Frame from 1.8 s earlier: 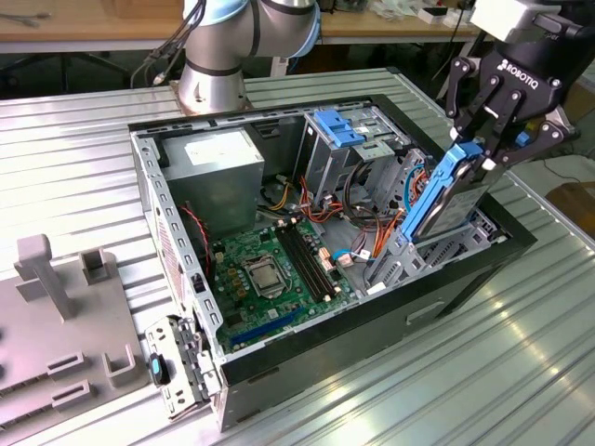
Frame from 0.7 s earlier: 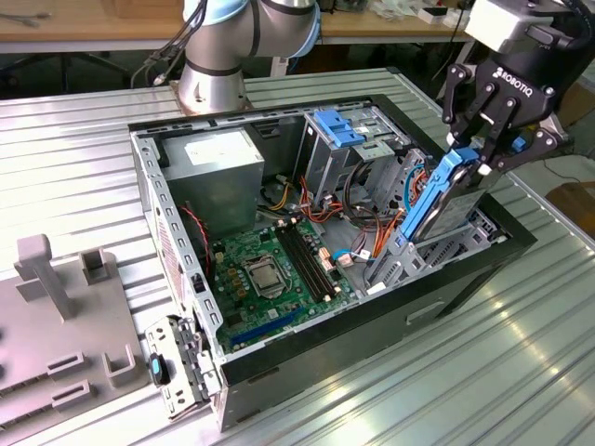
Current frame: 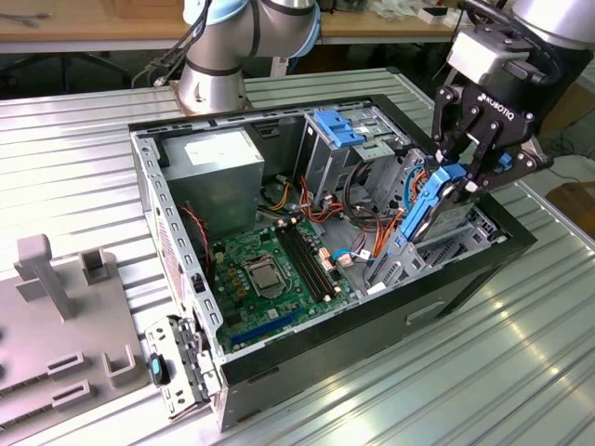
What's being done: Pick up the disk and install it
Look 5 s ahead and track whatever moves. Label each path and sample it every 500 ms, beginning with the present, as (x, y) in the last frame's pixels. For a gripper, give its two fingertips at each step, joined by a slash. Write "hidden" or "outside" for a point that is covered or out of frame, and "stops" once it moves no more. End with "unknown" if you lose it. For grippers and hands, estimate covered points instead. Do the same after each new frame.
hard disk in blue caddy: (446, 207) (439, 216) (434, 223) (433, 226) (431, 228) (430, 229) (430, 229) (428, 231) (425, 236) (422, 241) (418, 245)
gripper: (447, 173)/(463, 190) (430, 198)/(444, 213) (427, 202)/(441, 217) (426, 204)/(440, 220) (424, 207)/(438, 223) stops

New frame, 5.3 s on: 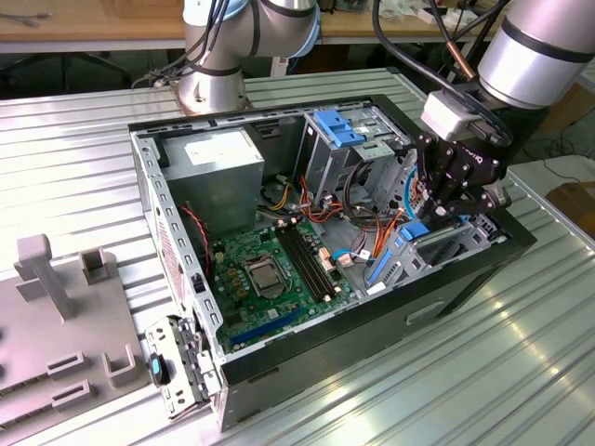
gripper: (425, 214)/(432, 222) (429, 218)/(429, 218) (429, 218)/(429, 218) (429, 218)/(429, 218) (429, 218)/(429, 218) (437, 215)/(437, 215) (444, 211)/(444, 211) (451, 205)/(451, 206) (456, 204)/(456, 204) (458, 203)/(459, 203) (460, 202)/(460, 202)

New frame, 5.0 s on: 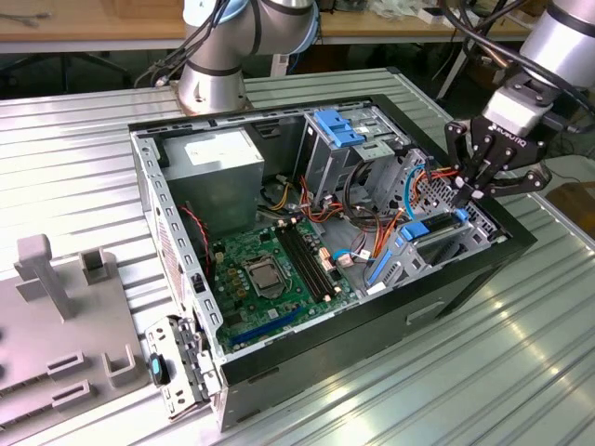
gripper: (460, 202)/(460, 202) (463, 199)/(464, 199) (456, 189)/(456, 189) (452, 183)/(452, 183) (451, 180)/(452, 181) (457, 183)/(457, 183) (460, 184)/(460, 184) (460, 183)/(460, 183) (458, 172)/(458, 172) (458, 168)/(459, 168) (457, 165)/(458, 165)

